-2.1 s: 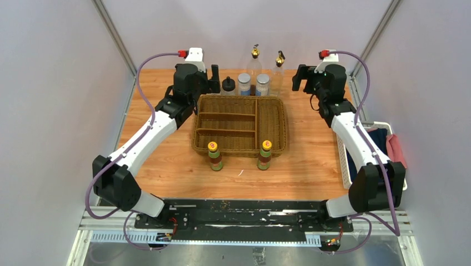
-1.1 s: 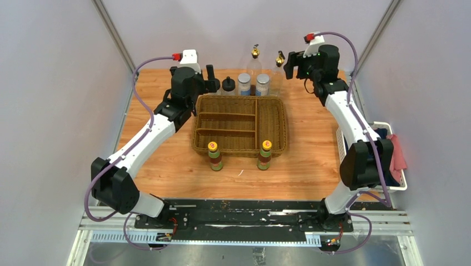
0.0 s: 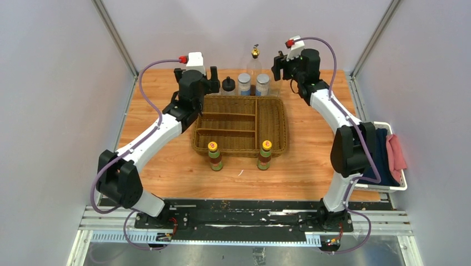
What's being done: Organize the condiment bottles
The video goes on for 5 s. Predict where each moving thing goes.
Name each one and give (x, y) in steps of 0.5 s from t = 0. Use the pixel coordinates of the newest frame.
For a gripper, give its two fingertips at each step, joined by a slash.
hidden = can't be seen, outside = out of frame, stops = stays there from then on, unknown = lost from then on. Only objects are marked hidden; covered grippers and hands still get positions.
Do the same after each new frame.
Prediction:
clear glass bottle with gold spout: (277, 76) (277, 76) (277, 76) (277, 76) (277, 76) (278, 76) (278, 76) (278, 74) (280, 70) (285, 66) (287, 71)
robot's right gripper: (272, 68)/(287, 63) (271, 66)/(283, 62) (271, 63)/(281, 59) (270, 62)/(280, 59) (272, 61)/(279, 59) (272, 61)/(279, 58) (273, 59)/(280, 56) (276, 55)/(282, 52) (277, 51)/(283, 49) (282, 40)/(289, 37) (285, 46)/(293, 43)

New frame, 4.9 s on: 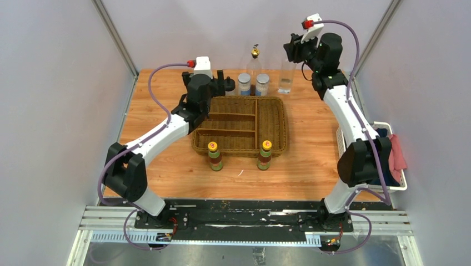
clear glass bottle with gold spout: (288, 70) (283, 81) (278, 86) (273, 91) (263, 95) (251, 101) (238, 104) (238, 107) (239, 108) stops
robot's left gripper: (197, 81)/(220, 80) (199, 83)/(221, 82) (198, 83)/(221, 82) (199, 83)/(221, 82) (195, 84)/(218, 81) (190, 83)/(212, 78) stops
robot's right gripper: (285, 44)/(293, 41) (279, 57)/(287, 54) (270, 68)/(277, 64) (265, 70)/(272, 65) (257, 76)/(263, 71) (240, 82)/(247, 76) (226, 88)/(233, 83) (227, 91)/(234, 87) (228, 96)/(236, 92) (234, 97)/(241, 93) (232, 97)/(245, 90)

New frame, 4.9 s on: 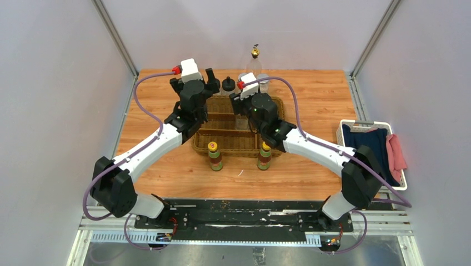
robot's left gripper: (187, 82)/(210, 76) (188, 82)/(211, 76) (189, 82)/(211, 76) (187, 76)/(211, 70) (195, 69)/(219, 66) (197, 65)/(220, 63) (198, 63)/(221, 61) stops
robot's right gripper: (232, 97)/(245, 91) (231, 95)/(246, 88) (231, 89)/(246, 81) (239, 69)/(256, 61) (255, 53)/(273, 46) (251, 63)/(266, 55) (247, 56)/(262, 48) (248, 56)/(262, 48) (247, 54)/(258, 49) (249, 53)/(255, 50) (248, 51)/(254, 48)

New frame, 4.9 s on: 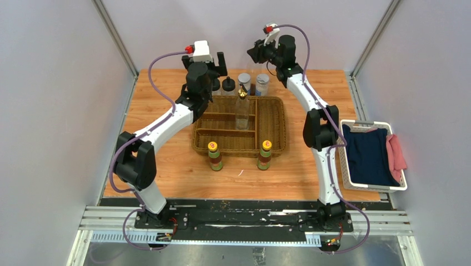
gold-spout bottle with brown liquid: (254, 70) (255, 68) (261, 67) (269, 66) (278, 65) (285, 67) (290, 73) (295, 80) (297, 88) (299, 91) (299, 92)
robot's left gripper: (198, 60)/(221, 58) (199, 62)/(222, 60) (199, 63)/(221, 61) (199, 64)/(221, 62) (199, 66)/(221, 65) (198, 69)/(220, 68) stops
robot's right gripper: (248, 51)/(254, 48) (249, 49)/(255, 46) (255, 46)/(261, 44) (265, 44)/(272, 43) (277, 44)/(284, 43) (284, 43)/(291, 42) (291, 48)/(298, 47) (296, 57)/(304, 57) (300, 64)/(307, 64) (303, 68)/(310, 69) (303, 69)/(311, 69)

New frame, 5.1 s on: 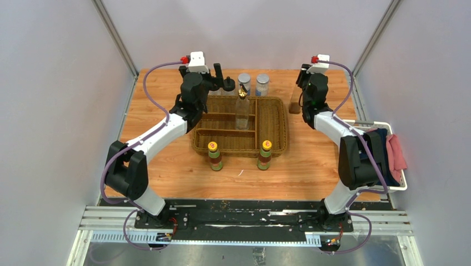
spice jar with blue label: (262, 85) (262, 85) (262, 85) (262, 85) (262, 85) (262, 85) (262, 85) (262, 85) (262, 85) (262, 85) (262, 74)
robot's right gripper: (303, 69)/(311, 69) (301, 65)/(315, 67) (302, 55)/(317, 56) (289, 35)/(305, 33) (261, 58)/(275, 53) (256, 67)/(270, 63) (254, 76)/(268, 72) (254, 81)/(268, 78) (256, 84)/(267, 82) (258, 84)/(268, 82) (260, 72)/(272, 69)

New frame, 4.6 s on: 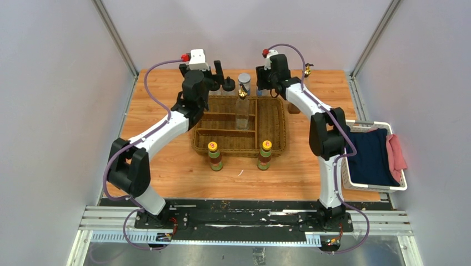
spice jar with blue label: (262, 85) (262, 73) (261, 60) (246, 58) (230, 58) (219, 75) (211, 98) (212, 123) stops
robot's left gripper: (197, 69)/(219, 67) (194, 62)/(217, 60) (185, 55)/(209, 52) (176, 52)/(201, 47) (163, 46)/(190, 40) (159, 45)/(187, 39) (158, 45)/(186, 39) (160, 48)/(187, 41) (168, 50)/(194, 43) (174, 77)/(196, 68) (184, 114)/(202, 104)
robot's right gripper: (258, 84)/(269, 81) (261, 69)/(272, 66) (256, 52)/(269, 47) (239, 55)/(251, 48) (223, 56)/(235, 47) (210, 68)/(220, 58) (209, 77)/(209, 77) (210, 79)/(210, 79) (219, 70)/(231, 60) (235, 66)/(249, 55) (246, 67)/(262, 56)

